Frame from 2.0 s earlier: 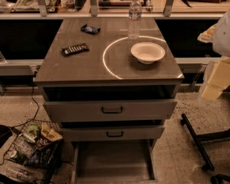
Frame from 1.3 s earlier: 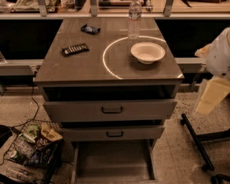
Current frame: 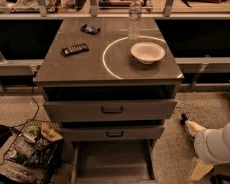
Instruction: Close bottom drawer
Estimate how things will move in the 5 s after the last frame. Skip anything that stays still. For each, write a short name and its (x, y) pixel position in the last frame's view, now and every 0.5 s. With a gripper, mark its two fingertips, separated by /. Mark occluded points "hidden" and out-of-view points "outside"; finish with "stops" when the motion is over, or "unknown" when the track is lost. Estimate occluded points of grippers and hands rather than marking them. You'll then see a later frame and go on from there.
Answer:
robot gripper: (185, 122)/(191, 179) (184, 128)/(187, 171) (182, 137)/(184, 160) (178, 151)/(179, 157) (167, 169)/(168, 175) (162, 178)/(163, 182) (159, 183)/(160, 183) (160, 183)/(160, 183) outside outside outside

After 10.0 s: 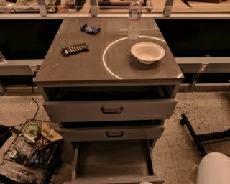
grey drawer with black handle: (114, 162) (114, 162) (113, 152) (113, 152) (113, 150) (113, 148) (113, 145) stops
robot gripper: outside outside (126, 175)/(126, 179) (126, 172)/(126, 175) (124, 166)/(125, 170) (123, 160)/(123, 164) (121, 153)/(122, 157) (121, 153)/(122, 157) (121, 153)/(123, 162) (121, 153)/(126, 170) (120, 153)/(125, 170)

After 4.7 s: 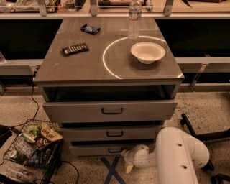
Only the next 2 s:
robot gripper: (121, 153)/(127, 173) (120, 153)/(124, 168) (123, 156)/(126, 166) (128, 159)/(130, 166) (133, 163)/(134, 166)

